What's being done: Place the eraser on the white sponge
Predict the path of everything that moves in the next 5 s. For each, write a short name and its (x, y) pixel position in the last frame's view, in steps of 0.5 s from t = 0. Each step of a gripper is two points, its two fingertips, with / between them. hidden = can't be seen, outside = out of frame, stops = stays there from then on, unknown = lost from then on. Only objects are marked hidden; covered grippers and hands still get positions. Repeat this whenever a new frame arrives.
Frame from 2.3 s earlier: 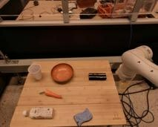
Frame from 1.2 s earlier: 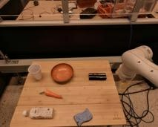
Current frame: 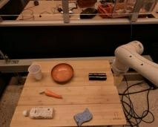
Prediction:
robot's right gripper: (115, 86)/(111, 69) (112, 83)/(106, 67) (110, 82)/(104, 66) (109, 81)/(102, 66) (107, 81)/(101, 66) (106, 82)/(99, 67) (105, 82)/(98, 68) (104, 82)/(97, 68) (102, 81)/(95, 68) (101, 81)/(93, 69) (100, 82)/(92, 70)

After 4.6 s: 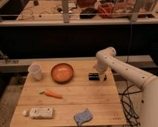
black eraser: (98, 77) (98, 77) (98, 77) (98, 77) (98, 77) (98, 77) (98, 77) (98, 77) (98, 78) (96, 79) (94, 80)
robot's right gripper: (101, 81)/(93, 69) (100, 82)/(92, 70) (100, 83)/(92, 71) (100, 83)/(92, 71) (100, 83)/(92, 71) (100, 83)/(92, 71) (100, 82)/(92, 72) (98, 81)/(93, 74) (96, 79)/(95, 77) (94, 79)/(93, 78) (93, 80)/(92, 79)

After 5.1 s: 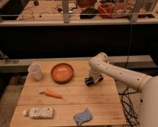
black eraser: (94, 80) (93, 82) (93, 84) (93, 85) (93, 87) (93, 88) (92, 90) (92, 92) (91, 94) (91, 96) (90, 98)
robot's right gripper: (92, 80)/(91, 79) (92, 82)/(91, 81) (91, 84)/(90, 83) (91, 86)/(90, 85) (92, 88)/(90, 86) (92, 89)/(91, 88) (91, 91)/(90, 90) (91, 93)/(89, 92) (90, 96)/(89, 95) (90, 98)/(89, 97) (89, 100)/(88, 99)

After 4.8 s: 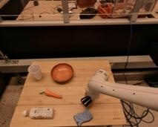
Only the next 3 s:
black eraser: (90, 98) (89, 99) (89, 101) (88, 102) (88, 102) (87, 103) (87, 104)
robot's right gripper: (90, 99)/(88, 98) (89, 101)/(87, 100) (88, 102)/(87, 101) (88, 103)/(86, 102) (87, 104)/(86, 103) (87, 104)/(85, 103) (86, 105)/(85, 104)

